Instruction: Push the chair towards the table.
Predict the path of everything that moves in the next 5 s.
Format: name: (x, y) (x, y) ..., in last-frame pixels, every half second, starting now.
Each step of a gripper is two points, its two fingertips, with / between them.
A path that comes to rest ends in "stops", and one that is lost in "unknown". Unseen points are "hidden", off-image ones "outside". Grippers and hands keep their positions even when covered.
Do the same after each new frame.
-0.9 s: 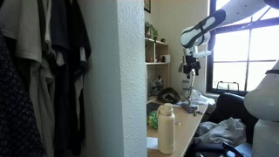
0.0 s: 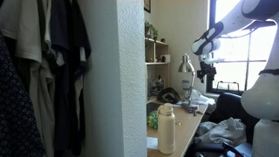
black office chair: (228, 126) (228, 126) (228, 126) (228, 126) (228, 126) (226, 126) (224, 125) (217, 126) (211, 127) (208, 127) (208, 127)
grey sweatshirt: (221, 132) (221, 132) (221, 132) (221, 132) (221, 132) (220, 131) (217, 131) (207, 130) (196, 128) (191, 128) (191, 128)
gripper: (212, 81)/(203, 83) (224, 86)/(213, 88) (237, 91)/(226, 93) (251, 98)/(237, 99) (252, 104)/(238, 103) (248, 104)/(235, 101) (240, 101)/(229, 100) (234, 102)/(223, 100) (223, 102)/(213, 100) (208, 97)/(199, 94) (212, 86)/(203, 84)

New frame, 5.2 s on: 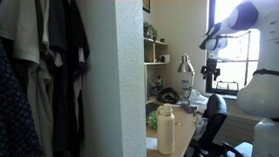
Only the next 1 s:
gripper: (214, 81)/(204, 79) (210, 71)/(201, 70) (208, 70)/(200, 70)

